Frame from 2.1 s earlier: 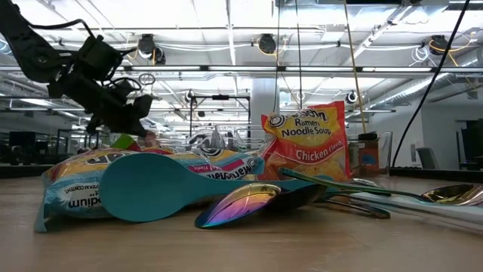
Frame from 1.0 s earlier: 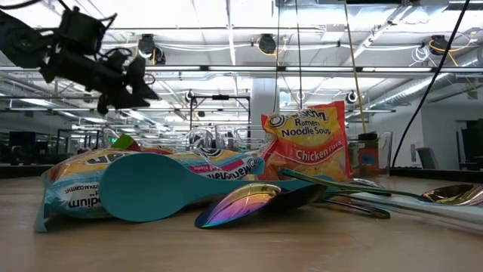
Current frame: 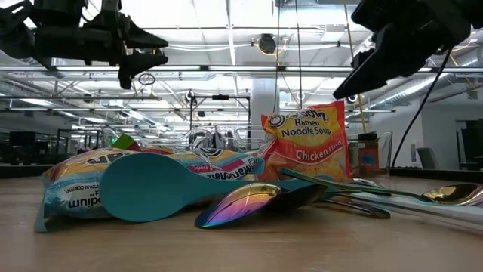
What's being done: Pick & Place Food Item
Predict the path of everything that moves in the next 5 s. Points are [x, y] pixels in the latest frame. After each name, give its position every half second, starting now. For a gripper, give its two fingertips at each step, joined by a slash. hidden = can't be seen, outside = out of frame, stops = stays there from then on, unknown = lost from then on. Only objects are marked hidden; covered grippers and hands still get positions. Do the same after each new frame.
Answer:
orange chicken ramen packet: [305, 146] [306, 145] [308, 123] [291, 62] [283, 63] [269, 71] [267, 58] [263, 57] [223, 73] [182, 89] [177, 118]
robot's left gripper: [169, 58]/[169, 44] [169, 59]/[169, 45] [169, 54]/[169, 40] [196, 45]/[195, 21] [243, 33]/[247, 5] [259, 35]/[271, 14] [261, 38]/[272, 20] [265, 32]/[269, 25] [245, 28]/[245, 28] [186, 67]/[186, 67] [184, 102]/[185, 102]
robot's right gripper: [343, 89]/[335, 95] [328, 115]/[322, 119] [319, 73]/[319, 73] [291, 17]/[291, 17] [284, 8]/[284, 8] [271, 22]/[271, 22] [267, 13]/[267, 13] [267, 9]/[267, 9] [274, 18]/[275, 19] [279, 13]/[283, 19] [279, 12]/[283, 17]

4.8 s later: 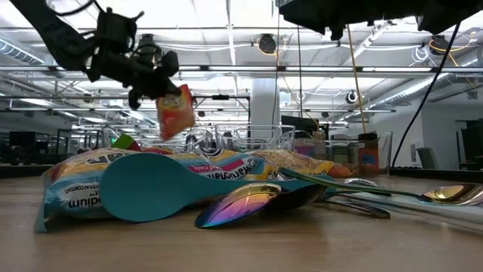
orange chicken ramen packet: [175, 112] [180, 128] [183, 132] [190, 139] [195, 144] stops
yellow ramen packet: [289, 164] [289, 164] [289, 164] [289, 164] [289, 164] [289, 164] [289, 164] [289, 164] [289, 163] [296, 151] [306, 108]
robot's left gripper: [181, 92]/[182, 92] [187, 112]/[188, 111] [191, 116]/[192, 115] [190, 116]/[193, 113] [200, 91]/[208, 79] [205, 48]/[209, 33] stops
robot's right gripper: [280, 12]/[283, 17] [280, 12]/[283, 17] [280, 12]/[283, 17] [280, 12]/[283, 17] [279, 18]/[283, 23] [300, 84]/[304, 89] [326, 133]/[333, 146] [314, 152]/[320, 167] [315, 162]/[318, 169] [318, 139]/[318, 140] [313, 62]/[313, 62]

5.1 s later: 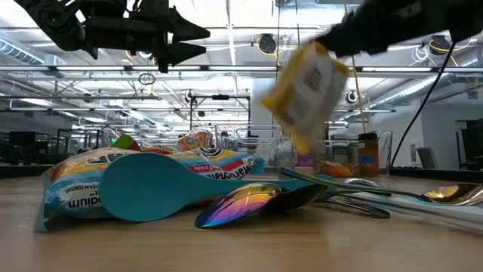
yellow ramen packet: [306, 95] [248, 41] [329, 132] [397, 141] [420, 147] [374, 139] [317, 95] [260, 51] [272, 54] [279, 55] [266, 57]
robot's left gripper: [207, 49]/[211, 34] [207, 48]/[210, 32] [207, 48]/[211, 32] [207, 47]/[210, 31] [207, 47]/[210, 31] [207, 47]/[210, 31] [209, 41]/[211, 24] [214, 24]/[214, 6] [247, 37]/[252, 19] [255, 38]/[261, 20] [256, 33]/[259, 26]
robot's right gripper: [308, 41]/[308, 41] outside [351, 92]/[351, 92] [411, 80]/[411, 80] outside [354, 97]/[354, 97] [278, 31]/[278, 31] [274, 23]/[274, 23] [283, 23]/[283, 23] stops

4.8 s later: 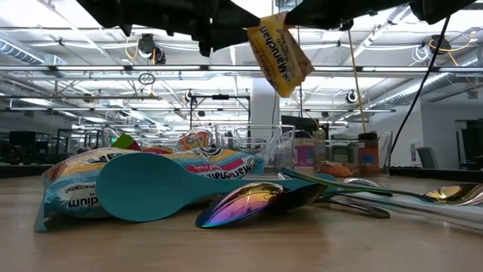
yellow ramen packet: [279, 54] [247, 62] [215, 69] [184, 84] [155, 121] [130, 130] [126, 135] [125, 139] stops
robot's left gripper: [255, 36]/[260, 23] [257, 29]/[257, 28] [223, 21]/[223, 21] [176, 60]/[176, 60] [151, 101]/[151, 100] [130, 106]/[130, 106] [126, 114]/[126, 114] [129, 119]/[137, 120] [124, 103]/[142, 104] [170, 54]/[169, 34] [158, 101]/[142, 83]
robot's right gripper: [283, 22]/[283, 22] [275, 15]/[275, 15] [273, 21]/[273, 21] [278, 28]/[281, 34] [277, 26]/[281, 32] [276, 28]/[281, 34] stops

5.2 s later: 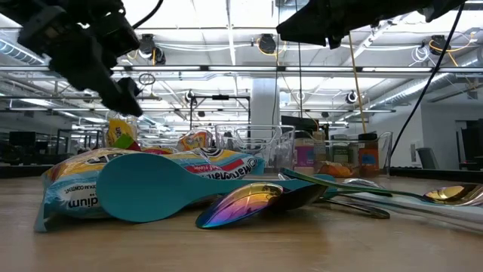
red and green ramen packet: [142, 156] [142, 156] [143, 156] [145, 155] [155, 143] [166, 88] [150, 86] [157, 117] [163, 129] [166, 134] [168, 140]
robot's left gripper: [143, 114]/[121, 97] [115, 132]/[79, 134] [113, 157]/[81, 171] [114, 161]/[91, 171] [116, 145]/[115, 146] [167, 46]/[167, 46] [156, 59]/[157, 59] [160, 89]/[160, 89] [162, 122]/[163, 123] [167, 101]/[167, 101] [162, 123]/[162, 123]

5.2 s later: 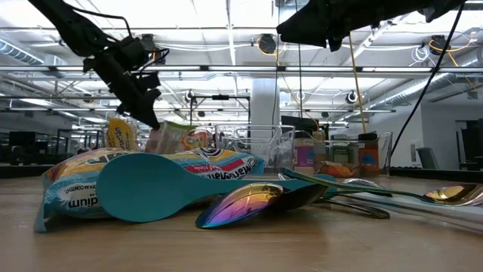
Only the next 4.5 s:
red and green ramen packet: [168, 143] [163, 148] [160, 151] stops
robot's left gripper: [158, 128]/[158, 128] [149, 139]/[149, 139] [135, 143]/[140, 143] [135, 140]/[145, 138] [146, 101]/[155, 92] [169, 56]/[162, 32] [153, 94]/[125, 64] [160, 134]/[117, 113] [167, 141]/[133, 129] [159, 137]/[107, 132]

